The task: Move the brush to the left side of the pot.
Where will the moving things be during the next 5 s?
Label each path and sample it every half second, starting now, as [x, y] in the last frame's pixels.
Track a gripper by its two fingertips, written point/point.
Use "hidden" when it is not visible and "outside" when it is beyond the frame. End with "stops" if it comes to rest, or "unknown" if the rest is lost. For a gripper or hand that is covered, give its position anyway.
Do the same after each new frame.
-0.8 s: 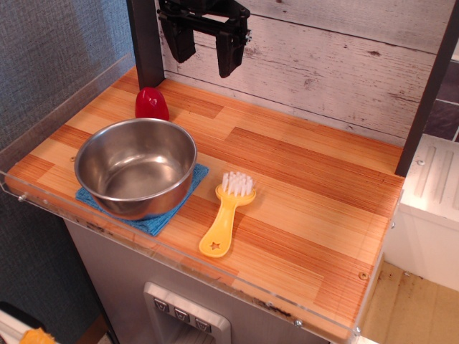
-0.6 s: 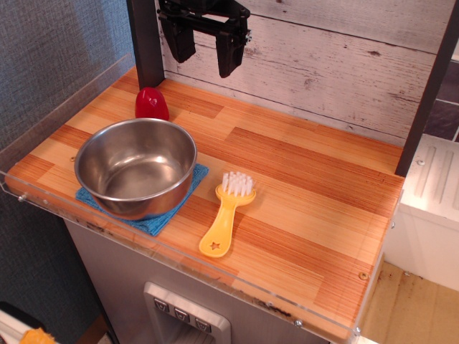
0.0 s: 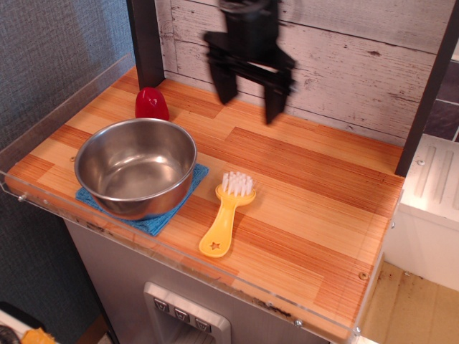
yellow brush with white bristles: [227, 213] [226, 213] [225, 214] [218, 213] [210, 210] [207, 209] [233, 205] [219, 156] [152, 79] [90, 54] [65, 112]
black robot gripper: [227, 101]/[273, 121] [259, 147]/[303, 176] [236, 181]/[278, 209] [236, 182]/[275, 212] [231, 182]/[257, 201] [229, 183]/[243, 192] [257, 178]/[266, 183] [244, 126]/[255, 132] [177, 50]/[188, 56] [115, 28]/[126, 33] [87, 87]/[98, 91]

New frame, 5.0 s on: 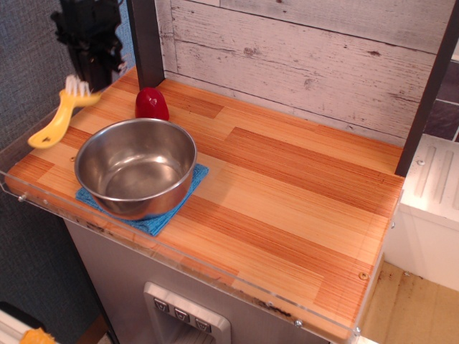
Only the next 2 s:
yellow brush with white bristles: [65, 112] [57, 133] [60, 151] stops
black robot gripper: [87, 87]/[98, 91] [77, 109]/[87, 114] [72, 118]/[87, 124] [72, 50]/[106, 68] [113, 39]/[158, 48]

